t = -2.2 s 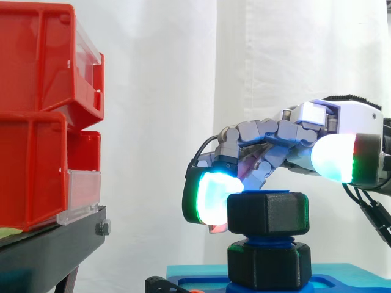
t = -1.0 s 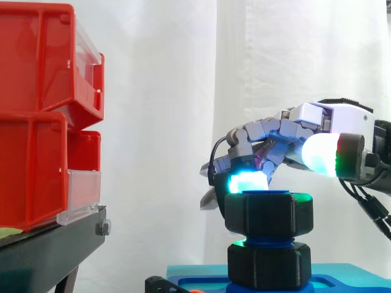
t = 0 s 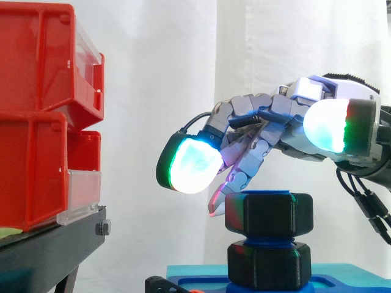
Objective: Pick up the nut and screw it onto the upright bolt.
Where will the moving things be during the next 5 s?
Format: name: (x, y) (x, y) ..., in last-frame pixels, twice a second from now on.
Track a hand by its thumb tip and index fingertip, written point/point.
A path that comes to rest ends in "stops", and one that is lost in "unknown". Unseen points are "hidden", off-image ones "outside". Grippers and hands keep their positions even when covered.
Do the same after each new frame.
five-fingered robot hand: (306, 124)/(190, 189) (311, 129)/(190, 200) (310, 136)/(209, 212) (309, 146)/(221, 217) (303, 151)/(240, 217) (304, 140)/(214, 200) (309, 129)/(193, 196) (313, 118)/(173, 191) (316, 128)/(182, 206) (318, 141)/(195, 223) (314, 152)/(209, 231)

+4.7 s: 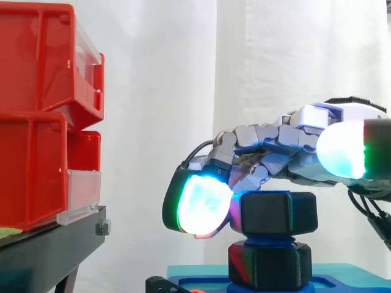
five-fingered robot hand: (319, 148)/(199, 231) (310, 155)/(216, 232) (304, 153)/(233, 222) (308, 130)/(208, 205) (312, 115)/(190, 193) (313, 129)/(200, 205) (314, 144)/(210, 217) (312, 151)/(221, 219) (309, 131)/(206, 196) (313, 110)/(181, 185) (321, 129)/(185, 212)

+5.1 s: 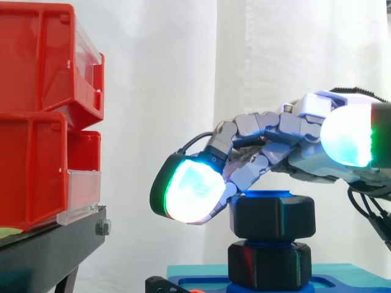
five-fingered robot hand: (323, 135)/(186, 219) (323, 142)/(201, 222) (313, 152)/(217, 225) (311, 130)/(202, 195) (314, 109)/(188, 174) (316, 113)/(182, 188) (311, 142)/(180, 216) (308, 155)/(194, 227) (306, 163)/(212, 234) (304, 170)/(229, 240) (305, 158)/(208, 228)

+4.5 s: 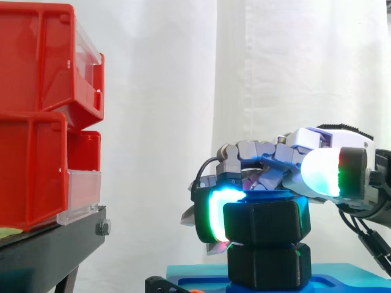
five-fingered robot hand: (304, 170)/(229, 240) (305, 158)/(208, 228) (306, 145)/(187, 216) (305, 145)/(180, 217) (301, 163)/(195, 237) (302, 174)/(212, 247) (302, 170)/(219, 240) (300, 140)/(220, 209) (302, 131)/(215, 202) (308, 154)/(203, 230) (312, 172)/(196, 252)

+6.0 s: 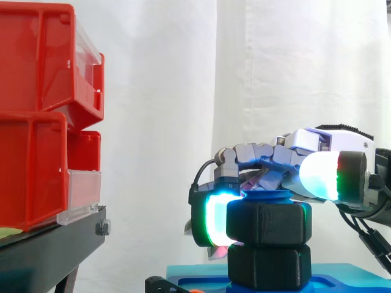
five-fingered robot hand: (302, 174)/(224, 244) (304, 138)/(195, 200) (309, 136)/(183, 202) (313, 167)/(192, 243) (311, 168)/(201, 242) (309, 169)/(210, 242) (308, 169)/(216, 241) (309, 169)/(219, 242) (310, 168)/(222, 242) (300, 138)/(233, 215) (293, 90)/(232, 167)

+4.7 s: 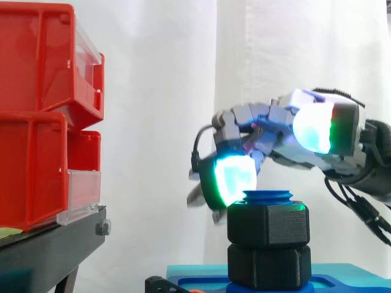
five-fingered robot hand: (296, 126)/(237, 204) (295, 87)/(210, 161) (307, 107)/(181, 179) (315, 140)/(186, 215) (314, 150)/(197, 227) (311, 156)/(214, 229) (306, 159)/(233, 226) (308, 150)/(216, 217) (311, 142)/(199, 208) (314, 135)/(185, 201) (316, 135)/(183, 204)

